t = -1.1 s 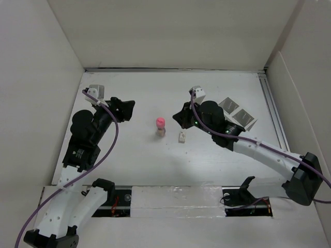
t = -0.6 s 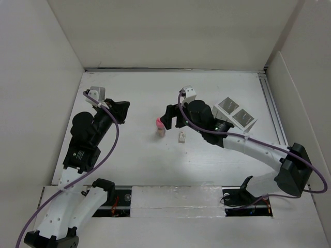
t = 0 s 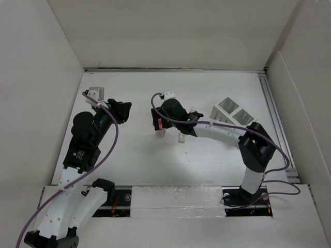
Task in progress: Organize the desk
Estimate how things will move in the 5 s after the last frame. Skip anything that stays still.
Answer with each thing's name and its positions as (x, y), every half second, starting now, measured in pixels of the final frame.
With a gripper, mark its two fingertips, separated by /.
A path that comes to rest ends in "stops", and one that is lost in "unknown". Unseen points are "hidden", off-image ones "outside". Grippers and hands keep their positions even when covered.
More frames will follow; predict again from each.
clear tube with pink cap: (161, 127) (174, 119) (232, 88) (244, 102) (246, 111) (242, 118) (240, 120) (241, 119) (241, 119) hidden (241, 119)
robot's left gripper: (123, 102)/(130, 102) (124, 102)/(131, 102) (129, 103)/(136, 103) (130, 103)/(137, 104) (132, 103)/(139, 104) (132, 103)/(138, 104) (131, 103)/(137, 103) stops
robot's right gripper: (154, 123)/(169, 118) (161, 119)/(169, 117) (239, 79)/(247, 84) (248, 93)/(255, 99) (251, 102)/(259, 108) (246, 106)/(257, 115) (207, 111)/(208, 111) (179, 138)/(191, 138) (179, 133)/(184, 133) (227, 89)/(231, 92) (226, 91)/(233, 95)

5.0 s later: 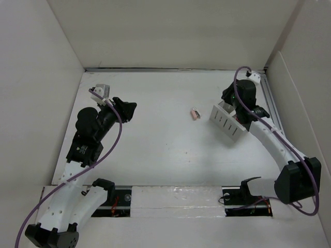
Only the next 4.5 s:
pink mini stapler: (195, 114) (195, 114) (195, 114) (205, 109) (229, 100) (227, 110) hidden (227, 110) stops
robot's left gripper: (129, 102)/(135, 103) (129, 102)/(135, 103) (128, 102)/(135, 103) (128, 102)/(135, 103) (128, 102)/(135, 103) (127, 102)/(137, 104) (125, 102)/(143, 106) (121, 101)/(140, 106) stops
robot's right gripper: (223, 91)/(226, 93) (191, 113)/(204, 115) (192, 111)/(199, 112) (197, 100)/(203, 102) (229, 93)/(234, 96) (223, 86)/(237, 94) (177, 121)/(187, 113) (174, 138)/(181, 123) (172, 139)/(181, 125) (161, 155)/(168, 141)

